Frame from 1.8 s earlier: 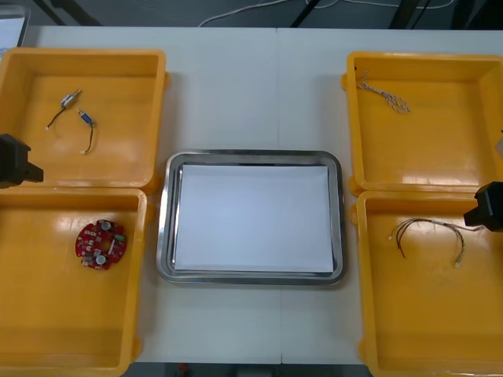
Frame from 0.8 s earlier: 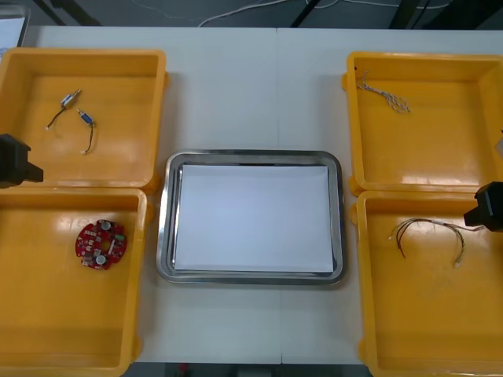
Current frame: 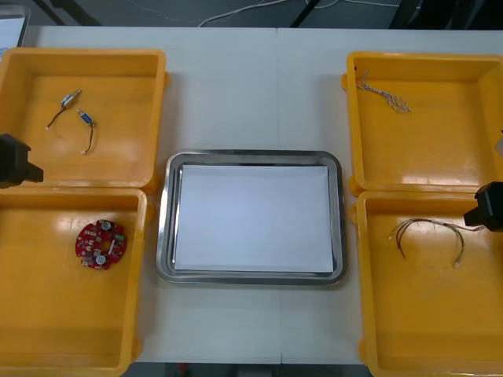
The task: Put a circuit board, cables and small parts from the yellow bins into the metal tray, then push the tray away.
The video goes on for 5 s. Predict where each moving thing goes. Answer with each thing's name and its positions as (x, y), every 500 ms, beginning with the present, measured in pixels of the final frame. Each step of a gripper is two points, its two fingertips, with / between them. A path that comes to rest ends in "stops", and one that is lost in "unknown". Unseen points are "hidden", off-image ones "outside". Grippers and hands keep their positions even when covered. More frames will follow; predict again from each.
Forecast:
robot's left gripper: (41, 178)/(11, 183) (41, 178)/(11, 183) (41, 178)/(11, 183) (41, 178)/(11, 183) (41, 178)/(11, 183) (40, 193)/(13, 199) (40, 216)/(9, 220) (66, 231)/(37, 236) (96, 247)/(68, 250) (111, 248)/(85, 252) (116, 257)/(90, 262)
robot's right gripper: (466, 223)/(496, 225) (466, 223)/(496, 225) (466, 223)/(496, 225) (466, 223)/(496, 225) (466, 223)/(496, 225) (468, 235)/(498, 238) (468, 239)/(497, 249) (459, 243)/(485, 259) (462, 241)/(487, 258) (453, 249)/(476, 266) (446, 258)/(469, 274)

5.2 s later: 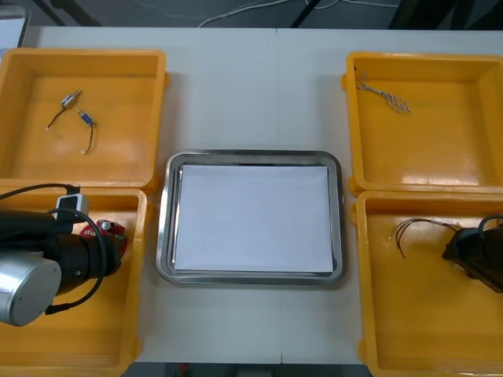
red round circuit board: (101, 244) (101, 244) (98, 243) (85, 246) (65, 255) (51, 269) (44, 276) stops
red, black and yellow wire harness: (435, 232) (435, 231) (434, 231) (434, 238) (437, 258) (438, 279) (433, 288) stops
robot's left gripper: (118, 254)/(92, 258) (115, 257)/(92, 261) (107, 258)/(100, 259) (97, 259)/(90, 260) (67, 273)/(59, 273) (56, 286)/(49, 287) (48, 295)/(40, 295) (51, 294)/(36, 295) (46, 300)/(26, 301) (40, 297)/(19, 298) (47, 273)/(22, 282)
robot's right gripper: (445, 257)/(468, 274) (454, 256)/(455, 257) (456, 252)/(457, 253) (460, 255)/(462, 256) (471, 289)/(473, 290) (476, 321)/(478, 322) (464, 316)/(490, 333) (461, 297)/(492, 314) (458, 287)/(487, 284) (455, 281)/(477, 269) (437, 283)/(459, 270)

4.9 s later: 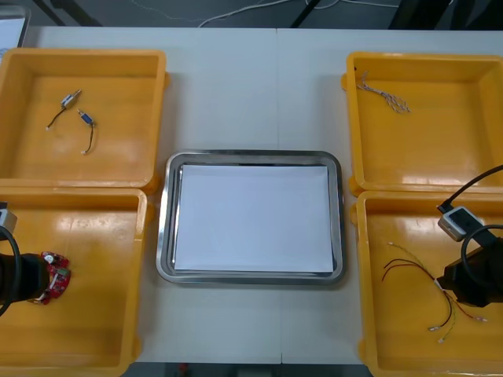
red, black and yellow wire harness: (432, 291) (432, 291) (432, 291) (432, 291) (433, 290) (435, 287) (444, 280) (454, 274) (460, 269) (462, 263) (461, 262)
robot's left gripper: (46, 279)/(22, 284) (33, 257)/(7, 271) (44, 250)/(23, 268) (70, 248)/(53, 267) (71, 249)/(55, 267) (70, 263)/(54, 282) (71, 257)/(56, 276) (68, 257)/(53, 277) (67, 256)/(53, 275) (67, 257)/(52, 275) (73, 259)/(59, 277)
robot's right gripper: (440, 283)/(462, 270) (438, 281)/(459, 268) (435, 286)/(456, 273) (434, 295)/(454, 281) (433, 295)/(453, 283) (442, 289)/(443, 288) (447, 285)/(448, 284) (467, 274)/(468, 273) (486, 273)/(487, 272) (479, 261)/(480, 261) (478, 261)/(479, 260)

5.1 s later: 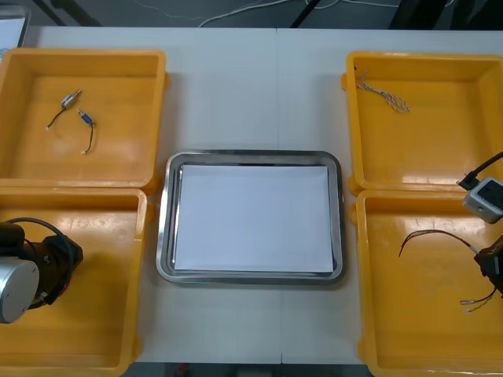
red round circuit board: (43, 277) hidden (42, 273) hidden (57, 244) (94, 226) (122, 226) (150, 225) (178, 225) hidden hidden
robot's left gripper: (71, 262)/(61, 275) (67, 267)/(65, 269) (63, 273)/(60, 275) (44, 281)/(41, 284) (68, 258)/(65, 260) (106, 245)/(103, 245) (131, 243)/(128, 243) (156, 240)/(153, 240) (183, 246)/(180, 246) (196, 247)/(193, 247) (204, 252)/(201, 252)

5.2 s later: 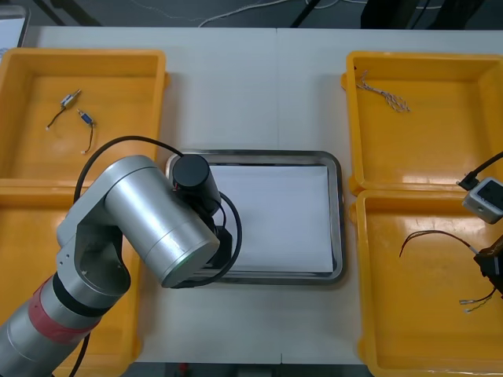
red, black and yellow wire harness: (461, 262) (461, 262) (461, 262) (461, 262) (461, 262) (461, 262) (461, 262) (439, 261) (413, 260) (363, 255) (310, 246)
robot's left gripper: (205, 256)/(202, 256) (200, 257)/(197, 257) (209, 254)/(206, 254) (215, 253)/(212, 253) (214, 251)/(211, 251) (223, 251)/(203, 251) (228, 252)/(203, 251) (221, 240)/(194, 241) (191, 201)/(165, 204) (146, 178)/(118, 184) (106, 167)/(79, 176)
robot's right gripper: (478, 261)/(479, 261) (478, 261)/(479, 261) (478, 261)/(479, 261) (478, 261)/(479, 261) (478, 261)/(479, 261) (478, 261)/(479, 261) (478, 261)/(479, 261) (473, 263)/(473, 263) (434, 259)/(434, 259) (376, 248)/(376, 248) (316, 238)/(316, 238)

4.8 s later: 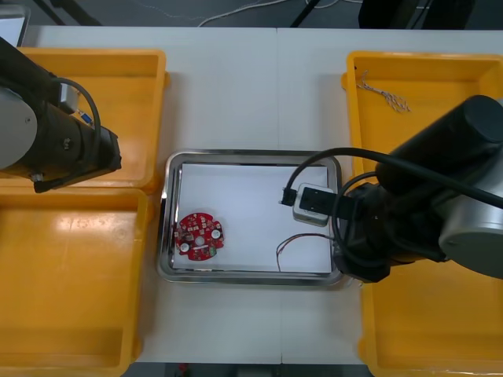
red, black and yellow wire harness: (328, 252) (283, 236) (281, 237) (277, 248) stops
robot's left gripper: (120, 166)/(92, 175) (97, 165)/(69, 172) (93, 137)/(68, 146) (82, 121)/(57, 128) (88, 110)/(64, 118) (88, 105)/(66, 115) (96, 108)/(76, 118) (96, 114)/(79, 122) (98, 115)/(83, 122) (95, 122)/(87, 126) (95, 125)/(89, 128)
robot's right gripper: (340, 244)/(340, 244) (291, 227)/(291, 226) (287, 225)/(287, 225) (284, 244)/(284, 242) (280, 254)/(279, 229) (292, 249)/(291, 222) (295, 213)/(304, 186) (335, 217)/(355, 198) (387, 205)/(415, 201) (411, 189)/(441, 188) (422, 149)/(452, 152)

